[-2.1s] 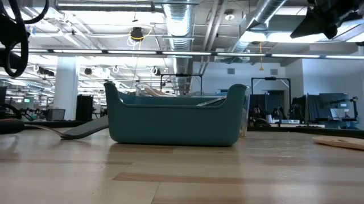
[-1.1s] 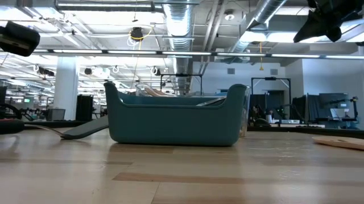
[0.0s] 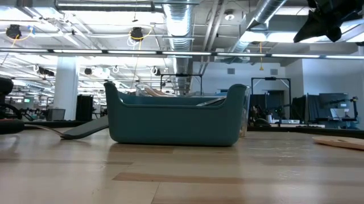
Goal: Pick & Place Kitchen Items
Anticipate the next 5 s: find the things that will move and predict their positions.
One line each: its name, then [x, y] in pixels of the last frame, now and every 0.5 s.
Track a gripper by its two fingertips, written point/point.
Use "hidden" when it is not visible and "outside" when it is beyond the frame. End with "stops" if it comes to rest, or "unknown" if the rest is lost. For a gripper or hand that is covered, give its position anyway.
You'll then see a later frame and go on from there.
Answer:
yellow spoon: hidden hidden hidden [29, 64] [137, 40] [183, 61] [194, 76] [190, 88] [192, 96] [200, 128] [200, 128]
robot's left gripper: outside outside outside [12, 71]/[11, 71] [136, 32]/[136, 32] [178, 60]/[178, 60] [187, 77]/[187, 77] [183, 87]/[182, 87] [181, 99]/[181, 99] [190, 93]/[189, 95] [184, 42]/[185, 43]
robot's right gripper: [293, 42]/[293, 42] [293, 42]/[293, 42] [293, 42]/[293, 42] [293, 42]/[293, 42] [292, 31]/[292, 31] [293, 25]/[293, 25] [293, 25]/[293, 25] [297, 30]/[297, 30] stops

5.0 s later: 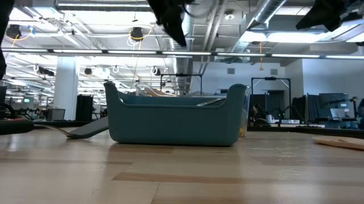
robot's left gripper: [184, 42]/[185, 43] [172, 1]/outside outside [167, 4]/[167, 4] [158, 11]/[158, 11] [130, 38]/[130, 38] [97, 51]/[97, 51] [133, 34]/[133, 34] [144, 38]/[144, 37] [106, 8]/[106, 8] [45, 49]/[45, 49]
robot's right gripper: [296, 29]/[296, 29] [287, 11]/[287, 11] [275, 13]/[275, 13] [274, 11]/[274, 11] [267, 22]/[267, 22] [254, 17]/[254, 17] [250, 14]/[250, 14] [250, 21]/[250, 21] stops

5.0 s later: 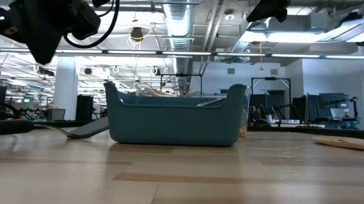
robot's left gripper: [45, 49]/[45, 49] [61, 61]/[61, 61] [23, 92]/[26, 91] [38, 95]/[50, 91] [46, 108]/[60, 103] [39, 121]/[53, 116] [36, 137]/[51, 133] [46, 132]/[61, 126] [49, 131]/[63, 126] [55, 130]/[69, 124] [55, 130]/[69, 124]

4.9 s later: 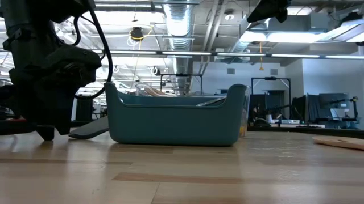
black spatula: [53, 128] [54, 127] [39, 117] [28, 98] [31, 73] [51, 44] [90, 31] [138, 32] [165, 36] [177, 61] [182, 77]
robot's left gripper: [56, 130]/[70, 124] [48, 129]/[53, 127] [17, 121]/[21, 121] [6, 92]/[10, 91] [21, 66]/[24, 64] [42, 42]/[45, 39] [130, 14]/[131, 11] [147, 18]/[148, 16] [167, 33]/[168, 32] [177, 62]/[178, 61] [178, 81]/[179, 80]
robot's right gripper: [248, 21]/[248, 21] [248, 21]/[248, 21] [248, 21]/[248, 21] [248, 21]/[248, 21] [248, 21]/[248, 21] [244, 18]/[244, 18] [240, 17]/[240, 17] [240, 17]/[240, 17] [236, 8]/[236, 8] stops

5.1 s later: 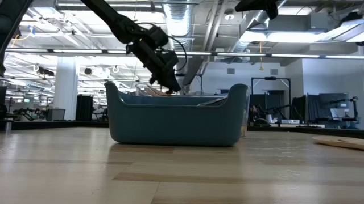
robot's left gripper: [178, 85]/[179, 85] [179, 103]/[180, 102] [178, 104]/[181, 103] [181, 74]/[184, 72] [178, 25]/[181, 21] [174, 12]/[174, 11] [167, 21]/[167, 21] stops
robot's right gripper: [235, 9]/[235, 9] [233, 18]/[233, 18] [233, 21]/[233, 21] [234, 22]/[234, 22] [234, 22]/[234, 22] [234, 22]/[234, 22] [234, 22]/[234, 22] [234, 22]/[234, 22] [269, 52]/[269, 52] [303, 63]/[303, 63] [340, 106]/[340, 106]

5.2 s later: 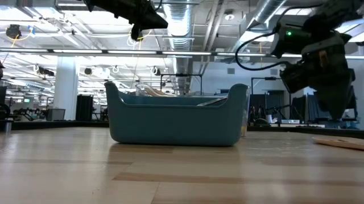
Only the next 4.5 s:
wooden spatula: [349, 143] [350, 144] [331, 145] [311, 144] [300, 140] [298, 141] stops
clear plastic bin: [192, 112] [192, 112] [192, 112] [192, 112] [192, 112] [192, 112] [192, 112] [192, 112] [192, 112] [195, 103]
wooden spoon: [174, 103] [174, 103] [174, 103] [174, 103] [174, 103] [174, 103] [174, 103] [174, 103] [174, 103] [173, 93]
robot's left gripper: [167, 20]/[167, 19] [167, 20]/[167, 19] [167, 20]/[167, 19] [167, 20]/[167, 19] [170, 13]/[170, 13] [171, 9]/[171, 9] [171, 10]/[171, 9] [170, 11]/[170, 11] [170, 11]/[170, 11] [169, 15]/[169, 14]
robot's right gripper: [337, 117]/[337, 117] [334, 133]/[334, 133] [309, 145]/[309, 145] [287, 141]/[287, 141] [292, 139]/[292, 139] [284, 132]/[284, 132] [263, 104]/[263, 104] [253, 87]/[254, 89] [241, 79]/[250, 88] [237, 109]/[244, 113]

